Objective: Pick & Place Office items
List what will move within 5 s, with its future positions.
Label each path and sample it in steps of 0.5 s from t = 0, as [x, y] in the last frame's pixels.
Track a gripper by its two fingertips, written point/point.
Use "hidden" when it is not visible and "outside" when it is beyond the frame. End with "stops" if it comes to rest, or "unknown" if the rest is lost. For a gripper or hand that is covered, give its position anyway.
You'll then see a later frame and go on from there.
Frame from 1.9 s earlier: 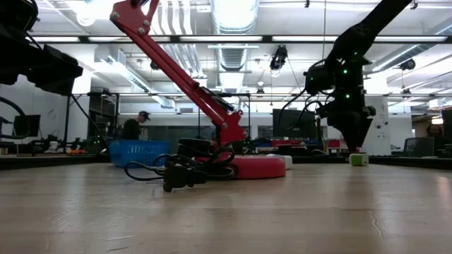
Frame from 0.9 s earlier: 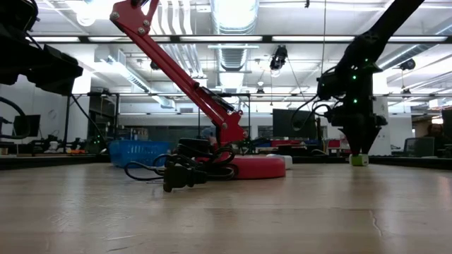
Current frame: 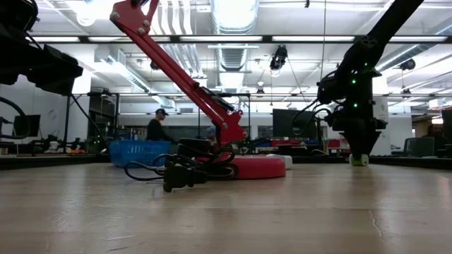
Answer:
small green and white block: [359, 160] [359, 160] [357, 160] [354, 160] [351, 159] stops
robot's left gripper: [80, 70]/[51, 60] [80, 70]/[51, 60] [80, 70]/[51, 60] [80, 70]/[51, 60] [80, 71]/[51, 60] [80, 71]/[51, 60] [80, 78]/[51, 69] stops
robot's right gripper: [356, 160]/[365, 158] [356, 160]/[364, 158] [359, 158]/[366, 157] [349, 156]/[356, 158] [352, 143]/[354, 143] [367, 147]/[361, 145] [357, 150]/[352, 148] [355, 156]/[350, 155] [356, 159]/[351, 159] [353, 162]/[349, 160] [352, 162]/[350, 161]

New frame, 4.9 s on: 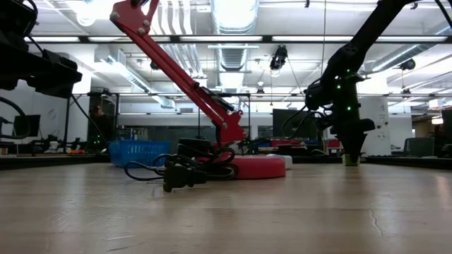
small green and white block: [351, 159] [343, 153] [296, 103] [257, 92] [225, 85] [215, 82] [200, 87] [196, 88] stops
robot's left gripper: [80, 77]/[51, 68] [88, 67]/[65, 59] [104, 72]/[95, 67] [133, 67]/[130, 60] [147, 64]/[146, 58] [177, 73]/[177, 69] [191, 79]/[192, 75] [196, 86]/[196, 82] [198, 87]/[199, 84] stops
robot's right gripper: [352, 162]/[350, 161] [344, 155]/[341, 154] [296, 105]/[296, 106] [248, 90]/[248, 92] [222, 83]/[222, 86] [213, 81]/[212, 83] [197, 87]/[196, 90] [191, 83]/[190, 86] [191, 83]/[190, 85] stops

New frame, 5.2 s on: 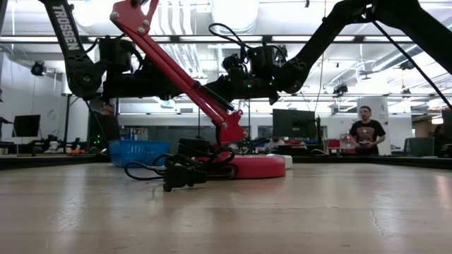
small green and white block: [196, 89] [194, 89] [190, 91] [177, 98] [158, 106] [145, 128] [140, 142] hidden hidden hidden hidden
robot's left gripper: [199, 88]/[200, 87] [198, 88]/[199, 86] [196, 88]/[197, 86] [187, 95]/[188, 94] [163, 100]/[165, 99] [150, 123]/[153, 121] [139, 141]/[143, 140] [138, 143]/[143, 142] [142, 136]/[149, 133] [148, 115]/[154, 110] [152, 101]/[155, 95]
robot's right gripper: [190, 80]/[189, 82] [189, 79]/[188, 82] [188, 80]/[187, 86] [186, 79]/[184, 86] [188, 90]/[187, 97] [218, 76]/[217, 82] [256, 49]/[253, 57] [259, 49]/[256, 57] [259, 50]/[256, 58] [269, 79]/[265, 87] [298, 123]/[289, 124]

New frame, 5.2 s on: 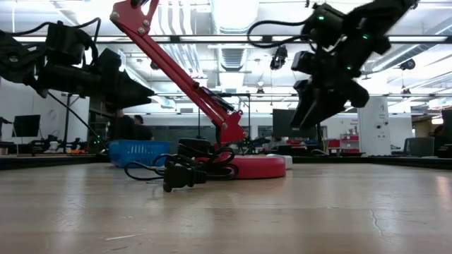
white and teal office item: [280, 162] [273, 162] [267, 162] stops
robot's right gripper: [301, 130]/[292, 126] [306, 164]/[288, 158] [284, 158]/[272, 151] [279, 158]/[271, 151] [279, 157]/[271, 152] [274, 157]/[271, 150] [283, 161]/[283, 150] [294, 160]/[289, 155] [282, 148]/[285, 141] [282, 154]/[284, 149] [276, 159]/[277, 155]

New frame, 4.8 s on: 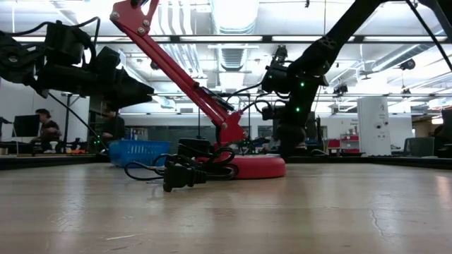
robot's left gripper: [153, 99]/[154, 92] [153, 99]/[154, 92] [153, 99]/[154, 92] [153, 99]/[154, 92] [154, 107]/[154, 99] [176, 125]/[178, 120] [187, 135]/[189, 131] [188, 133]/[190, 129] stops
robot's right gripper: [280, 159]/[282, 154] [270, 157]/[271, 155] [268, 157]/[268, 155] [258, 154]/[260, 151] [264, 151]/[264, 149] [273, 143]/[271, 142] [272, 138]/[269, 139] [269, 148]/[264, 149] [268, 161]/[262, 160] [266, 160]/[261, 159] [262, 159]/[259, 159]

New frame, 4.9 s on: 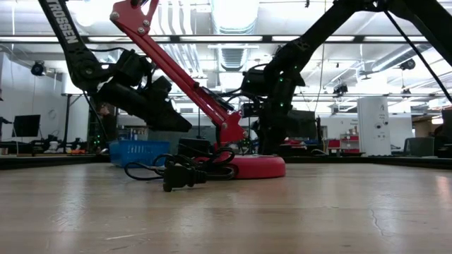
white and teal office item: [258, 162] [257, 162] [238, 135] [211, 95] [202, 79] [205, 68] [203, 63] [203, 62] [203, 61] [200, 58] [195, 55]
robot's left gripper: [189, 130]/[191, 127] [189, 130]/[191, 127] [194, 120]/[195, 116] [200, 96]/[201, 92] [194, 79]/[195, 76] [197, 66]/[197, 61] [201, 57]/[201, 52] [208, 63]/[207, 58] [213, 57]/[213, 53] [213, 53]/[213, 50] [213, 49]/[212, 47]
robot's right gripper: [262, 159]/[259, 159] [259, 159]/[256, 158] [233, 134]/[232, 133] [209, 96]/[209, 96] [204, 78]/[204, 79] [206, 68]/[206, 70] [205, 63]/[204, 65] [204, 58]/[204, 60] stops

